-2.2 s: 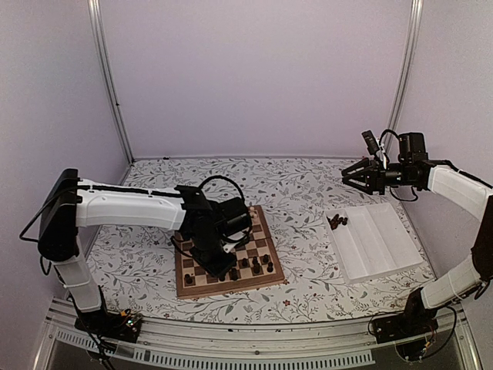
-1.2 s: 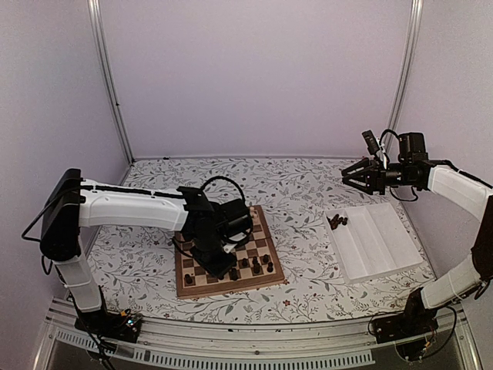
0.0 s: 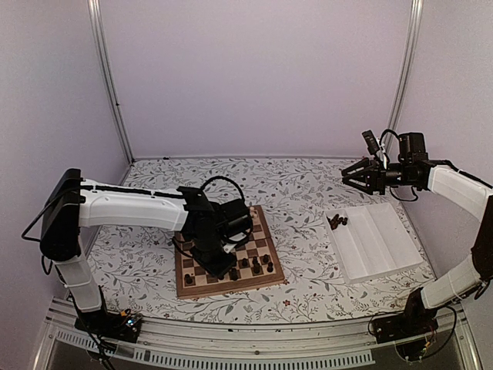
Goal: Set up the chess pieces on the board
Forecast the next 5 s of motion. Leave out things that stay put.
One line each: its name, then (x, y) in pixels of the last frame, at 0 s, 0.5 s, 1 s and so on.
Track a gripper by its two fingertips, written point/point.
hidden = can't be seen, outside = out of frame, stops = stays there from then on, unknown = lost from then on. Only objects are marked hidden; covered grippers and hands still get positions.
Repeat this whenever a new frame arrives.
dark chess bishop: (221, 275) (214, 275) (210, 277) stops
robot's left gripper: (219, 273)/(221, 275) (212, 273)/(215, 276) (208, 275)/(213, 279) (217, 239)/(226, 246) (269, 185)/(283, 195) (270, 206)/(282, 215) (271, 206)/(283, 215) (268, 211)/(280, 220) (262, 209)/(273, 219) (250, 210)/(262, 221) (245, 212)/(257, 223)
robot's right gripper: (343, 180)/(342, 174) (343, 180)/(342, 174) (343, 180)/(342, 174) (348, 183)/(350, 174) (350, 220)/(351, 210) (343, 227)/(342, 215) (345, 221)/(344, 210) (348, 227)/(347, 219) (351, 226)/(350, 219) (355, 224)/(354, 217) (355, 226)/(355, 221)

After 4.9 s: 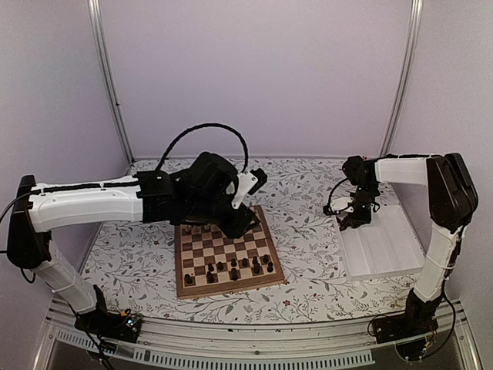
dark chess pawn: hidden (335, 210) (310, 202) hidden hidden hidden hidden hidden (200, 270) stops
robot's left gripper: (246, 212)/(258, 223) (232, 192)/(244, 202) (191, 158)/(203, 162) (156, 143)/(170, 144) stops
robot's right gripper: (355, 226)/(355, 220) (353, 224)/(353, 221) (295, 201)/(294, 197) (222, 236)/(220, 232) (201, 256)/(199, 253) (196, 261)/(194, 258) (197, 265)/(195, 262) (198, 268)/(196, 265) (199, 270)/(196, 266) (201, 273)/(197, 268) (201, 272)/(195, 263)

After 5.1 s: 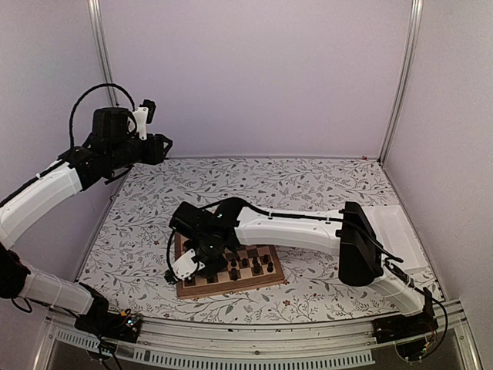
tall dark chess piece: hidden (344, 221) (344, 221) (344, 221) (345, 222) (347, 224) (352, 228) (355, 230) (350, 230) stops
dark chess knight: hidden (340, 222) (340, 222) (340, 222) (340, 223) (342, 230) (346, 245) (350, 257) stops
dark chess knight: hidden (343, 227) (343, 227) (343, 227) (343, 229) (346, 236) (351, 250) (356, 261) stops
robot's left gripper: (157, 142)/(171, 143) (164, 145)/(177, 147) (227, 179)/(235, 185) (269, 213)/(275, 223) (270, 219)/(278, 228) (270, 220)/(278, 229) (276, 215)/(283, 224) (311, 232)/(318, 240) (337, 221)/(344, 227) (339, 225)/(344, 230) (341, 227)/(343, 228)
robot's right gripper: (201, 271)/(195, 262) (213, 253)/(205, 239) (348, 210)/(351, 203) (352, 224)/(354, 214) (351, 229)/(350, 219) (355, 238)/(354, 232) (363, 241)/(363, 236) (361, 233)/(361, 229) (354, 234)/(354, 231) stops

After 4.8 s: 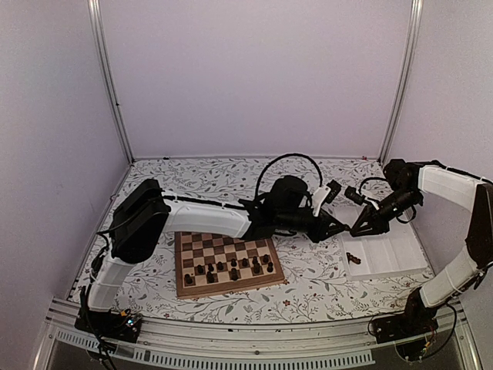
dark chess pawn: (343, 228) hidden hidden hidden (187, 268) stops
tall dark chess piece: (350, 230) (346, 225) (342, 220) (342, 219) (342, 219) (342, 219) (341, 220) (320, 216) (297, 216) (292, 219) (297, 216)
robot's left gripper: (341, 226)/(343, 228) (328, 226)/(330, 227) (233, 240)/(235, 241) (180, 257)/(183, 258) (183, 264)/(186, 265) (186, 268)/(188, 269) (181, 269)/(191, 273) (200, 216)/(212, 219) (263, 205)/(273, 205) (283, 214)/(291, 214) (292, 219)/(295, 218)
robot's right gripper: (353, 234)/(354, 230) (351, 234)/(352, 231) (345, 225)/(347, 222) (345, 224)/(346, 221) (346, 224)/(347, 221) (346, 224)/(347, 221) (346, 225)/(347, 222) (326, 225)/(326, 220) (297, 217)/(297, 211) (297, 221)/(297, 215) (298, 222)/(298, 215)

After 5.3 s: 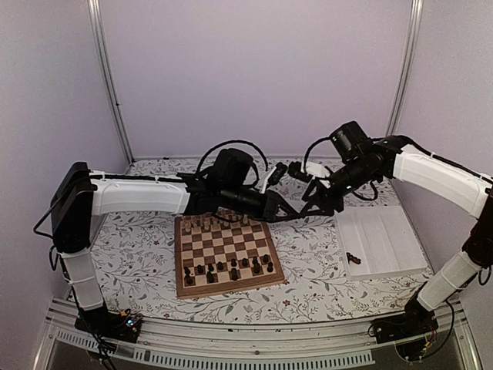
tall dark chess piece: (300, 215) (306, 201) (311, 192) (312, 191) (309, 188) (266, 198) (224, 249) (223, 269) (224, 273) stops
robot's left gripper: (293, 217)/(296, 217) (298, 202)/(300, 203) (306, 193)/(308, 194) (308, 192)/(310, 193) (303, 192)/(308, 195) (199, 127)/(218, 131) (160, 142)/(180, 147) (157, 139)/(178, 143) (158, 139)/(178, 143) (162, 142)/(182, 146) (163, 144)/(183, 148)
robot's right gripper: (304, 212)/(306, 198) (321, 177)/(319, 175) (317, 186)/(313, 188) (315, 189)/(312, 191) (313, 185)/(312, 185) (266, 193)/(266, 189) (224, 263)/(223, 258) (225, 270)/(224, 265) (225, 272)/(224, 267) (225, 275)/(224, 269) (221, 275)/(219, 264)

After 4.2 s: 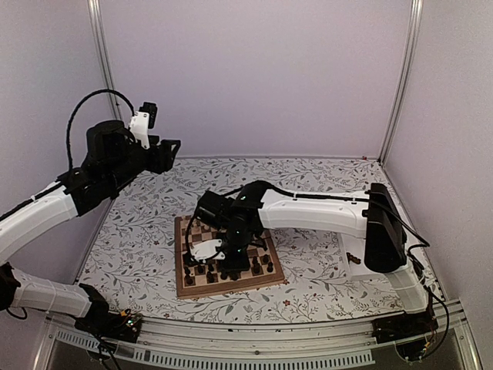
dark chess knight: (350, 257) (350, 257) (350, 257) (350, 257) (350, 257) (350, 257) (348, 228) (335, 199) (330, 187) (330, 185) hidden
dark chess knight: (356, 261) (356, 261) (356, 261) (356, 261) (356, 261) (356, 261) (354, 231) (341, 202) (335, 192) (334, 191) (333, 195)
robot's left gripper: (158, 139)/(179, 143) (163, 143)/(183, 148) (164, 144)/(183, 148) (188, 155)/(202, 161) (217, 165)/(230, 171) (225, 167)/(237, 173) (252, 169)/(266, 175) (297, 186)/(311, 195) (317, 186)/(328, 198) (326, 191)/(328, 194) (299, 177)/(301, 178)
robot's right gripper: (225, 274)/(224, 269) (225, 276)/(224, 267) (222, 271)/(220, 259) (326, 206)/(330, 196) (355, 252)/(360, 242) (356, 266)/(359, 258) (357, 240)/(359, 237) (342, 207)/(343, 203) (336, 198)/(336, 195) (336, 198)/(336, 196) (336, 209)/(337, 206)

